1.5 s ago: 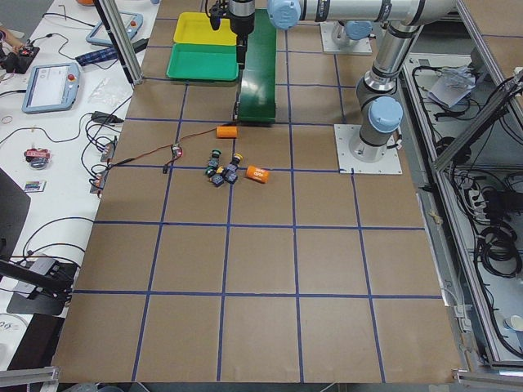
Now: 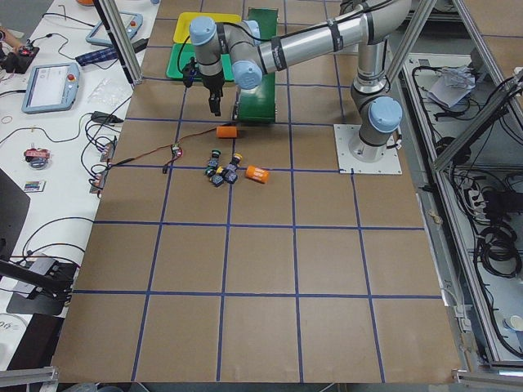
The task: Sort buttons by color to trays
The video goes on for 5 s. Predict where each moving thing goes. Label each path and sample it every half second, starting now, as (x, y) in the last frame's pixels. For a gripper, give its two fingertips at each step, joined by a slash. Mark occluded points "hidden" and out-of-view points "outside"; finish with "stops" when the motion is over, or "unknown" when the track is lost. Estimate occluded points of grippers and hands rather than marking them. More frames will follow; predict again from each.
plain orange cylinder: (227, 131) (227, 131) (227, 131) (231, 123) (238, 110) (246, 103) (253, 99) (257, 98) hidden hidden hidden
robot's left gripper: (219, 116)/(221, 98) (224, 136)/(225, 119) (224, 143)/(226, 128) (224, 133)/(226, 124) (240, 113)/(241, 104) (245, 106)/(247, 97) (248, 103)/(256, 97) (251, 100)/(261, 97) (250, 95)/(264, 91) (244, 96)/(263, 90) (241, 138)/(256, 125)

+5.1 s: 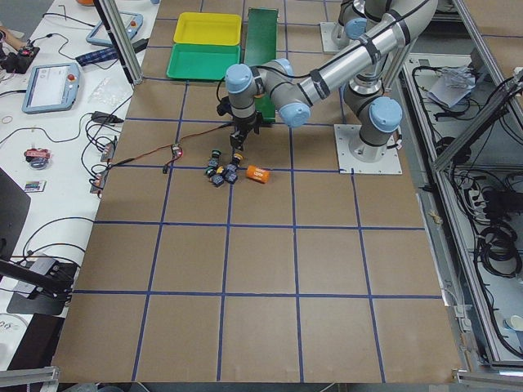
plain orange cylinder: hidden hidden hidden (257, 78) hidden hidden hidden hidden (258, 63) (258, 60) (258, 58)
orange cylinder with white print: (257, 174) (257, 174) (257, 174) (257, 167) (256, 136) (255, 105) (259, 96) (258, 98) (258, 96) (259, 93) (259, 89)
robot's left gripper: (242, 147)/(256, 132) (250, 172)/(259, 153) (250, 179)/(257, 160) (251, 178)/(256, 168) (241, 143)/(248, 135) (245, 103)/(255, 98) (254, 96)/(265, 94) (250, 99)/(263, 98) (228, 107)/(247, 102) (196, 128)/(218, 124) (203, 154)/(224, 150)

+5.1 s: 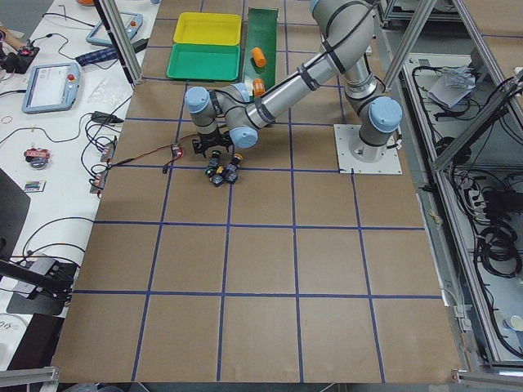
green push button: (213, 161) (213, 154) (217, 144) (229, 127) (242, 109) (253, 98) (258, 100) (258, 97) (258, 95) (257, 93) hidden
robot's left gripper: (207, 156)/(227, 151) (205, 161)/(222, 158) (214, 140)/(223, 138) (232, 113)/(239, 108) (246, 106)/(247, 99) (251, 103)/(252, 96) (258, 105)/(258, 99) (257, 104)/(257, 97) (248, 103)/(249, 87) (244, 103)/(244, 86) (244, 103)/(244, 86)

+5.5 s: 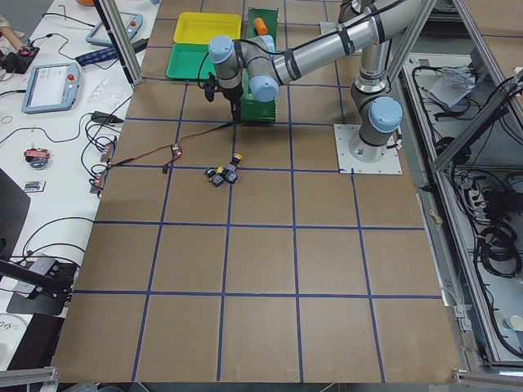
plain orange cylinder: (261, 27) (261, 24) (261, 22) (261, 19) (261, 17) (261, 14) (261, 12) (261, 10) (261, 9) hidden hidden
yellow push button: (234, 163) (234, 163) (234, 163) (234, 163) (234, 161) (234, 148) (240, 131) (252, 110) (261, 94) hidden hidden
robot's left gripper: (240, 123)/(239, 106) (240, 168)/(232, 150) (246, 172)/(231, 159) (243, 165)/(229, 155) (241, 171)/(231, 162) (236, 167)/(230, 161) (240, 130)/(237, 123) (252, 104)/(252, 97) (261, 103)/(263, 96) (250, 102)/(253, 87) (236, 127)/(234, 109)
robot's right gripper: outside outside outside (268, 0)/outside (266, 2)/outside (263, 4)/outside (260, 10)/outside (259, 13)/(260, 2) (258, 14)/(259, 3) (256, 16)/(258, 6) (254, 30)/(256, 19)

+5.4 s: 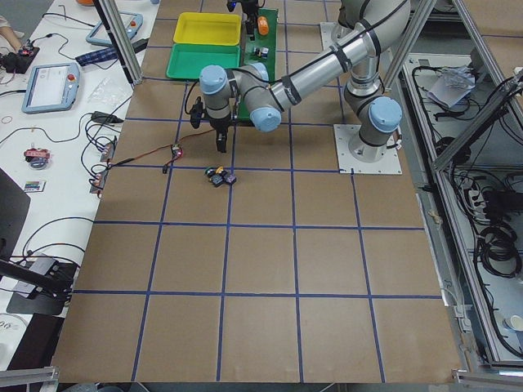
orange cylinder with white print: (263, 25) (263, 23) (263, 20) (263, 18) (264, 16) (264, 13) (264, 11) (264, 8) (263, 6) stops
green push button: (260, 51) (259, 48) (258, 45) (257, 42) (233, 43) (221, 49) (217, 57) stops
yellow push button: hidden hidden hidden (262, 79) hidden hidden hidden hidden hidden hidden (263, 58)
yellow push button: (226, 175) (226, 175) (226, 175) (226, 175) (240, 150) (248, 125) (251, 101) (255, 95) hidden hidden hidden
robot's left gripper: (225, 150)/(226, 131) (216, 177)/(223, 159) (222, 186)/(231, 168) (229, 181)/(234, 172) (241, 158)/(247, 151) (243, 123)/(252, 119) (245, 104)/(255, 103) (253, 100)/(268, 98) (243, 96)/(263, 95) (230, 120)/(250, 113) (228, 158)/(246, 145)
robot's right gripper: (253, 40)/(256, 29) (253, 50)/(257, 38) (256, 52)/(258, 43) (253, 46)/(254, 41) (229, 41)/(230, 37) (214, 53)/(216, 49) (213, 56)/(216, 48) (214, 39)/(219, 29) (230, 23)/(235, 12) (244, 18)/(248, 7) (250, 24)/(254, 13)

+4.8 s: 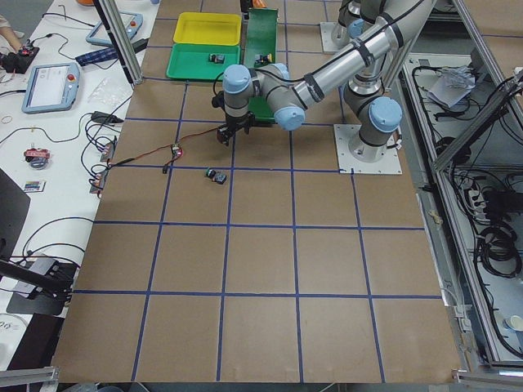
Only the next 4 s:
orange cylinder with white print: (259, 3) (268, 4) (277, 5) (282, 5) stops
yellow push button: (263, 59) (263, 56) (263, 53) (262, 49) (261, 45) (247, 29) (231, 31) (215, 32) (212, 33)
yellow push button: hidden hidden (258, 78) (258, 76) (259, 73) (259, 69) (259, 66) (260, 63) hidden
green push button: (216, 176) (216, 176) (216, 176) (215, 176) (214, 176) (215, 166) (229, 131) (244, 95) (257, 85)
robot's left gripper: (228, 144)/(246, 133) (219, 173)/(235, 158) (206, 174)/(221, 160) (209, 184)/(223, 169) (211, 187)/(223, 174) (213, 174)/(219, 167) (210, 130)/(218, 125) (235, 99)/(244, 97) (253, 88)/(263, 88)
robot's right gripper: (247, 20)/(251, 9) (253, 34)/(257, 22) (254, 46)/(258, 35) (256, 53)/(259, 42) (258, 51)/(259, 46) (242, 34)/(244, 29) (217, 28)/(218, 23) (207, 31)/(209, 25) (210, 23)/(215, 12)

